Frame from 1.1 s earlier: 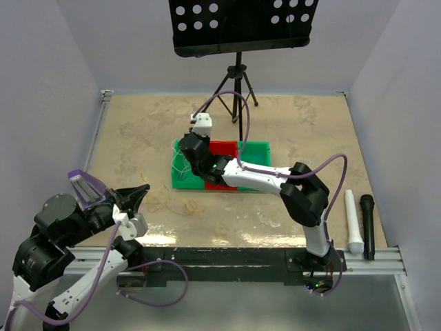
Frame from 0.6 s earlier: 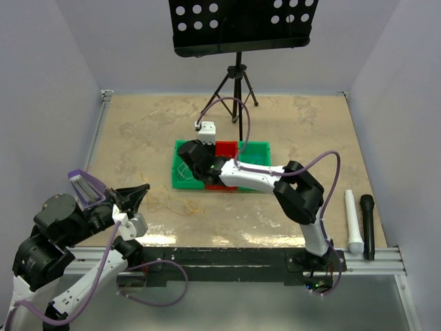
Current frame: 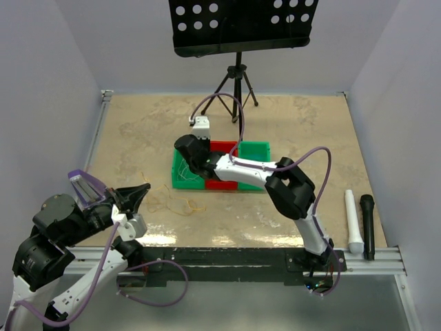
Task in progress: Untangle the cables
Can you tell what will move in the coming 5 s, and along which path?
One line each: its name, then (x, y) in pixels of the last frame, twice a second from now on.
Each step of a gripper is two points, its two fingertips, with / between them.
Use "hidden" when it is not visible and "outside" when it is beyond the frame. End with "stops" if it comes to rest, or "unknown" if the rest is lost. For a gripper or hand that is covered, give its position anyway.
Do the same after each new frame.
yellow cable: (174, 197) (175, 194) (205, 181) (222, 163) (223, 164) stops
robot's left gripper: (150, 184)/(151, 185) (151, 182)/(151, 182) (163, 174)/(163, 174) (189, 140)/(189, 141) (206, 149)/(206, 149) (223, 157)/(223, 157) (231, 154)/(231, 154) (226, 155)/(226, 158) (221, 148)/(226, 170) (217, 124)/(228, 150) (153, 106)/(173, 123)
robot's right gripper: (201, 144)/(201, 144) (190, 154)/(196, 153) (192, 128)/(206, 128) (242, 116)/(257, 121) (251, 126)/(266, 132) (262, 129)/(276, 135) (262, 135)/(275, 141) (261, 133)/(274, 139) (261, 133)/(274, 139) (258, 134)/(272, 139) (184, 181)/(201, 172)

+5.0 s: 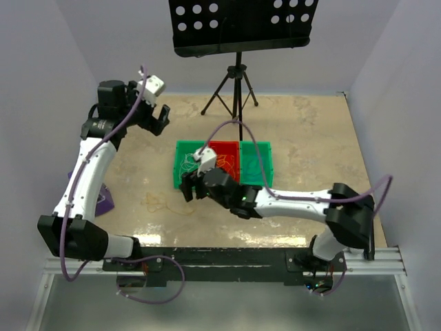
yellow cable: (170, 205) (170, 205) (166, 200) (162, 195) (182, 177) (217, 154) (220, 163) stops
robot's left gripper: (149, 105)/(169, 121) (138, 117)/(159, 131) (132, 119)/(154, 131) (132, 119)/(152, 130) (129, 121)/(150, 130) (131, 125)/(152, 134) (133, 130)/(154, 138) (133, 130)/(154, 138) (133, 128)/(154, 137) (133, 128)/(155, 137) (128, 134)/(152, 139)
robot's right gripper: (180, 185)/(197, 175) (149, 205)/(165, 190) (148, 207)/(162, 195) (158, 199)/(158, 199) (164, 158)/(164, 158) (211, 133)/(211, 133) (217, 149)/(217, 149) (224, 162)/(224, 162) (219, 163)/(223, 162) (212, 152)/(232, 150) (251, 113)/(276, 115)

